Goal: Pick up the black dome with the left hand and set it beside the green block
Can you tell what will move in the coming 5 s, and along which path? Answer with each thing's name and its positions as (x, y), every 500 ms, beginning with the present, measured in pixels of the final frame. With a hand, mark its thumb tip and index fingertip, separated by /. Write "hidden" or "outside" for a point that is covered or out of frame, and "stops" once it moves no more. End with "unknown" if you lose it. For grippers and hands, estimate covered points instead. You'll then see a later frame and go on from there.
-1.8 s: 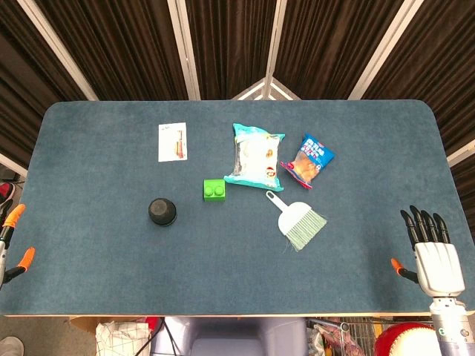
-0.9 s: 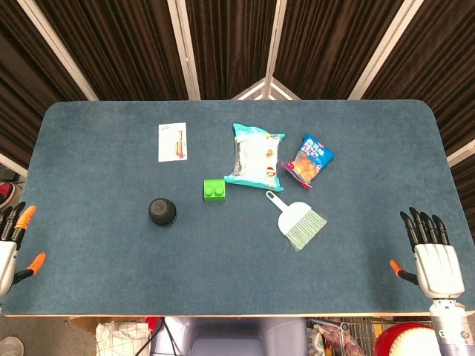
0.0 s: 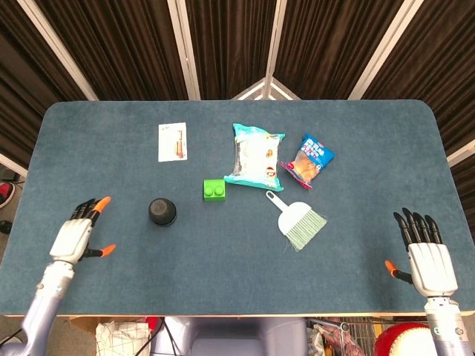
black dome cup: (162, 211) (162, 211) (162, 211) (163, 211) (164, 212) (164, 213) (165, 210) (175, 207) (172, 202) (145, 192) (123, 184)
black round dice tray: (163, 213) (163, 213) (163, 213) (163, 213) (164, 214) (164, 214) (165, 212) (176, 208) (173, 204) (147, 193) (125, 185)
left robot hand: (114, 245)/(110, 198) (142, 238)/(135, 193) (158, 235)/(151, 190) (167, 233)/(160, 188) (170, 232)/(163, 187) (170, 230)/(162, 187) (172, 227)/(164, 186) (183, 225)/(178, 182) (180, 222)/(176, 177) (157, 212)/(148, 165) (138, 206)/(125, 154)

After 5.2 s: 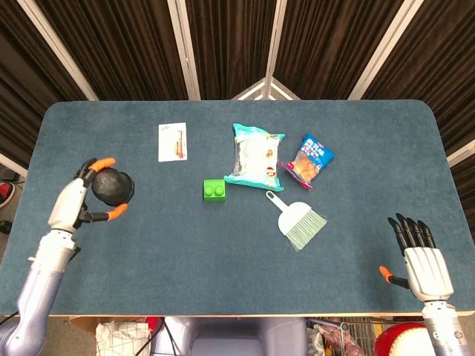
black dome cup: (112, 186) (151, 194) (122, 191) (130, 198) (144, 204) (156, 206) (160, 206) (158, 205) (160, 202) (181, 200) (195, 211)
black round dice tray: (115, 188) (153, 196) (124, 193) (133, 200) (146, 205) (157, 207) (161, 207) stops
left robot hand: (125, 206)/(114, 160) (163, 217)/(156, 165) (134, 211)/(125, 163) (141, 215)/(132, 175) (152, 219)/(146, 182) (162, 219)/(159, 184) (165, 217)/(163, 184) (162, 215)/(159, 183) (163, 212)/(160, 181) (183, 211)/(181, 179) (198, 221)/(197, 192)
right robot hand: (381, 267)/(389, 218) (376, 267)/(383, 218) (373, 267)/(379, 219) (375, 268)/(382, 219) (376, 267)/(383, 219) (375, 266)/(382, 217) (375, 263)/(382, 215) (375, 264)/(382, 215) (374, 268)/(382, 219) (375, 268)/(382, 218) (377, 260)/(386, 211)

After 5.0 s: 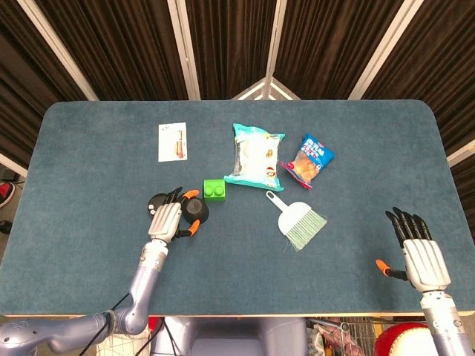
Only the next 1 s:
left robot hand: (198, 221)/(197, 192) (201, 229)/(200, 190) (110, 229)/(101, 189)

